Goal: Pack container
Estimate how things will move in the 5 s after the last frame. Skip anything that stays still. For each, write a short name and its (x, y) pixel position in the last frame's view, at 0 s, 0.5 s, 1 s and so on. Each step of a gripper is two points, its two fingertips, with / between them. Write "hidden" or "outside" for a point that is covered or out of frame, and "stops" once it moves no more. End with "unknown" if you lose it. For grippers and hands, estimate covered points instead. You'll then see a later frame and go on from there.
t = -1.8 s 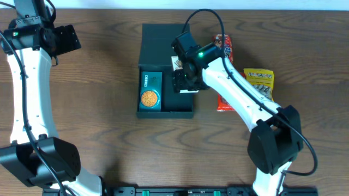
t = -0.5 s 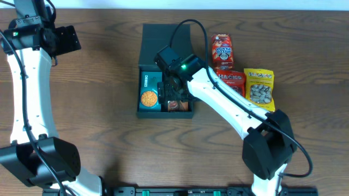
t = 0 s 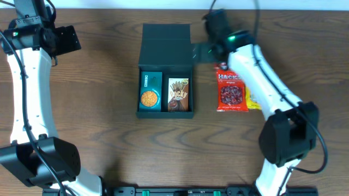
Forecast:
red Hello Panda box: (222, 52) (222, 52) (222, 52) (222, 52) (221, 53) (219, 46) (215, 57) stops
robot's right gripper: (201, 49)/(227, 49) (216, 47)/(240, 46) (212, 53)/(235, 51) (213, 53)/(234, 51) (213, 54)/(231, 52) (211, 40)/(225, 38) (187, 38)/(213, 30) (211, 49)/(235, 45) (207, 59)/(229, 54) (204, 62)/(225, 57) (206, 63)/(223, 59)

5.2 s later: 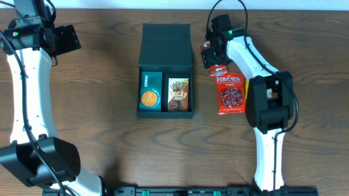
red Hello Panda box: (214, 58) (202, 48) (177, 65) (160, 86) (155, 96) (155, 96) (155, 96) (155, 96) (155, 96) (155, 95) (154, 92)
robot's right gripper: (206, 62)/(222, 58) (198, 46)/(215, 41) (162, 73)/(178, 70) (147, 90)/(164, 88) (142, 90)/(164, 91) (146, 88)/(166, 86) (169, 73)/(169, 73) (165, 83)/(165, 83) (186, 98)/(186, 98) (164, 115)/(164, 115) (157, 110)/(157, 110)

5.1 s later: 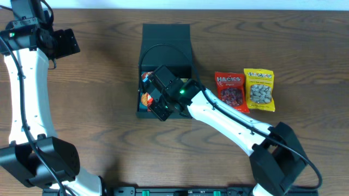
red Hacks candy bag: (231, 93) (231, 93) (231, 93) (231, 93) (231, 93) (231, 93) (231, 93) (231, 93) (231, 92) (231, 92) (215, 85)
robot's right gripper: (155, 108)/(155, 108) (164, 104)/(164, 104) (174, 97)/(174, 97) (163, 101)/(163, 101) (166, 93)/(166, 93) (162, 88)/(162, 88) (163, 91)/(163, 91) (211, 65)/(211, 65) (235, 88)/(248, 87) (234, 96)/(241, 96) (229, 86)/(229, 86)

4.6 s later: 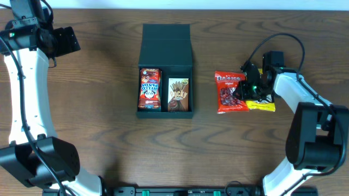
red Hacks candy bag: (231, 91) (211, 83) (191, 74) (183, 80) (178, 89) stops
yellow Hacks candy bag: (260, 90) (260, 90) (260, 90) (260, 90) (260, 90) (260, 90) (260, 90) (260, 90) (260, 90) (248, 82) (210, 69)
robot's right gripper: (234, 95)/(236, 95) (228, 79)/(228, 79) (199, 71)/(199, 71) (183, 81)/(183, 81) (176, 86)/(183, 86) (186, 82)/(196, 83) (266, 76)/(281, 81) (275, 80)/(289, 87) (261, 81)/(269, 86) (252, 69)/(252, 69) (216, 36)/(216, 36)

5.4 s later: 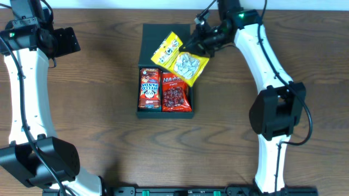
yellow Hacks candy bag: (180, 59) (178, 73) (176, 80) (175, 82) (174, 83) (174, 83) (174, 83) (175, 84) (175, 84) (175, 86) (176, 88)
robot's right gripper: (180, 50)/(180, 50) (181, 62)/(181, 62) (175, 73)/(175, 73) (180, 71)/(181, 73) (176, 59)/(193, 80) (179, 51)/(195, 58) (184, 65)/(201, 56) (176, 82)/(191, 72) (179, 80)/(179, 80) (179, 87)/(179, 87) (183, 91)/(183, 91)

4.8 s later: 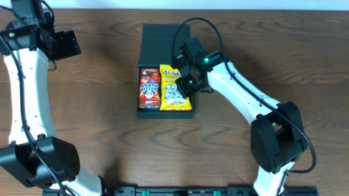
dark green box with hinged lid: (165, 71) (165, 71) (165, 71) (165, 71) (165, 71) (165, 71) (165, 71) (165, 71) (166, 71) (165, 68) (164, 64)
robot's left gripper: (45, 55)/(74, 47) (45, 55)/(74, 48) (47, 55)/(76, 47) (53, 51)/(81, 43) (102, 29)/(102, 29) (121, 36)/(121, 35) (131, 45)/(131, 45) (136, 51)/(137, 51) (141, 52)/(141, 52) (140, 52)/(140, 52) (139, 42)/(139, 42)
robot's right gripper: (183, 91)/(183, 91) (176, 70)/(176, 70) (175, 78)/(175, 78) (173, 57)/(173, 57) (208, 30)/(208, 30) (213, 34)/(213, 34) (196, 54)/(196, 54) (193, 56)/(193, 56) (193, 60)/(193, 60) (187, 55)/(187, 55) (183, 50)/(183, 50)

